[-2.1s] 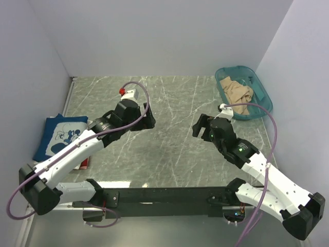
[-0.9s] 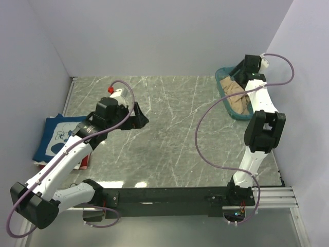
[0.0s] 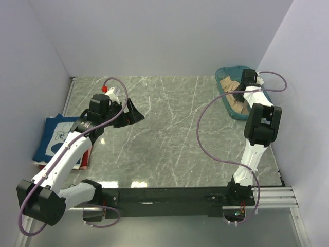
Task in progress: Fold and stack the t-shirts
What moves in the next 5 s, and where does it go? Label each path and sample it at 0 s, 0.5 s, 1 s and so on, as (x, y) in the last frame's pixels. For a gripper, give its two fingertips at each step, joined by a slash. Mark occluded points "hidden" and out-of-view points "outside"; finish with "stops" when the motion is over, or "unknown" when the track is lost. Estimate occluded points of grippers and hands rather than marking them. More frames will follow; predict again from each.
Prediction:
tan t-shirt: (237, 94) (241, 87) (221, 94) (191, 138) (186, 148) (186, 149) (185, 149) (182, 150) (181, 150) (180, 150) (179, 148)
robot's left gripper: (129, 121)/(143, 118) (129, 121)/(143, 117) (129, 121)/(142, 117) (128, 132)/(141, 127) (142, 161)/(150, 159) (156, 174)/(164, 174) (163, 174)/(164, 174) (149, 169)/(149, 169) (147, 167)/(147, 167) (145, 165)/(145, 165) (141, 160)/(141, 160)
robot's right gripper: (236, 98)/(237, 98) (250, 63)/(250, 63) (246, 26)/(246, 26) (205, 75)/(206, 76) (194, 115)/(200, 118) (198, 129)/(205, 133) (200, 130)/(207, 133) (198, 135)/(205, 138) (197, 131)/(204, 134) (200, 127)/(206, 129) (203, 117)/(203, 117)

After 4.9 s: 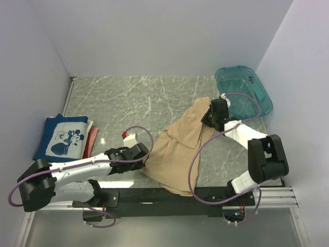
tan t-shirt: (179, 150) (174, 133) (187, 120) (179, 110) (154, 72) (162, 81) (165, 117) stops
robot's left gripper: (142, 163)/(142, 163) (125, 131)/(125, 131) (92, 103)/(92, 103) (88, 68)/(88, 68) (74, 29)/(74, 29) (93, 94)/(93, 94) (105, 138)/(106, 138) (95, 143)/(99, 135) (105, 151)/(108, 145) (100, 143)/(102, 139) (98, 146)/(101, 140)
robot's right gripper: (203, 120)/(203, 120) (225, 83)/(225, 83) (259, 83)/(259, 83) (248, 54)/(248, 54) (232, 22)/(232, 22) (220, 92)/(220, 92) (216, 137)/(216, 137) (216, 134)/(220, 138) (210, 136)/(215, 139) (210, 137)/(215, 140) (210, 138)/(215, 142)

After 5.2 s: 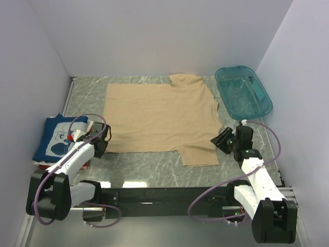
robot's left gripper: (99, 153)/(102, 147) (99, 156)/(101, 150) (99, 151)/(99, 151) (96, 145)/(96, 145) (98, 144)/(98, 144) (98, 144)/(98, 144) (97, 145)/(97, 145) (94, 146)/(94, 146) (94, 147)/(94, 147) (103, 127)/(103, 127) (105, 125)/(105, 125)
robot's right gripper: (211, 140)/(216, 144) (211, 141)/(216, 145) (212, 143)/(216, 147) (217, 149)/(221, 154) (215, 156)/(220, 162) (211, 159)/(212, 160) (213, 156)/(213, 156) (218, 154)/(218, 154) (221, 152)/(221, 152) (210, 127)/(210, 127) (207, 112)/(207, 112)

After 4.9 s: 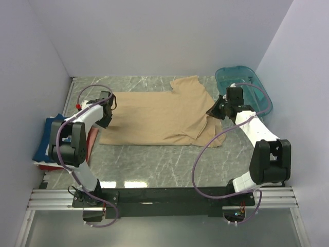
robot's left gripper: (105, 125)/(105, 125) (101, 124)/(101, 124) (102, 119)/(102, 119) (103, 119)/(103, 119) (102, 120)/(103, 118) (101, 123)/(105, 116) (117, 125)/(122, 118) (120, 125)/(125, 119) stops
robot's right gripper: (207, 113)/(207, 113) (208, 109)/(208, 109) (211, 109)/(211, 109) (210, 111)/(210, 111) (207, 105)/(207, 105) (204, 102)/(206, 103) (195, 113)/(202, 117) (190, 120)/(195, 123) (190, 125)/(195, 127) (190, 125)/(191, 126) (186, 111)/(186, 111)

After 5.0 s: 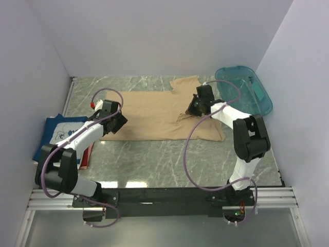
tan t-shirt: (164, 114) (164, 114) (164, 114) (164, 114) (164, 114) (164, 115) (164, 121) (164, 129) (164, 134) stops
robot's left gripper: (120, 127)/(126, 121) (120, 127)/(126, 122) (120, 129)/(126, 123) (115, 128)/(121, 122) (115, 130)/(120, 124) (115, 131)/(119, 125) (112, 139)/(116, 134) (110, 152)/(113, 145) (104, 150)/(110, 142) (105, 115)/(109, 109) (105, 113)/(109, 108)
robot's right gripper: (186, 112)/(186, 112) (180, 110)/(180, 110) (177, 107)/(178, 107) (180, 112)/(187, 114) (200, 123)/(206, 128) (203, 125)/(209, 131) (208, 133)/(213, 139) (211, 144)/(216, 150) (216, 145)/(222, 151) (204, 100)/(210, 104) (200, 98)/(205, 101)

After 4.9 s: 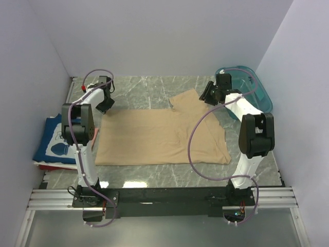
robot's left gripper: (105, 113)/(110, 107) (104, 113)/(107, 109) (104, 112)/(105, 111) (105, 111)/(106, 110) (105, 110)/(106, 110) (106, 110)/(106, 110) (107, 109)/(108, 109) (108, 109)/(108, 108) (106, 110)/(106, 110) (104, 118)/(104, 118) (102, 122)/(102, 122)
robot's right gripper: (200, 98)/(205, 101) (197, 98)/(202, 100) (195, 93)/(201, 96) (194, 93)/(199, 96) (193, 95)/(195, 96) (196, 96)/(196, 96) (204, 87)/(204, 87) (207, 92)/(207, 92) (211, 97)/(211, 97) (214, 111)/(214, 111) (215, 119)/(215, 119)

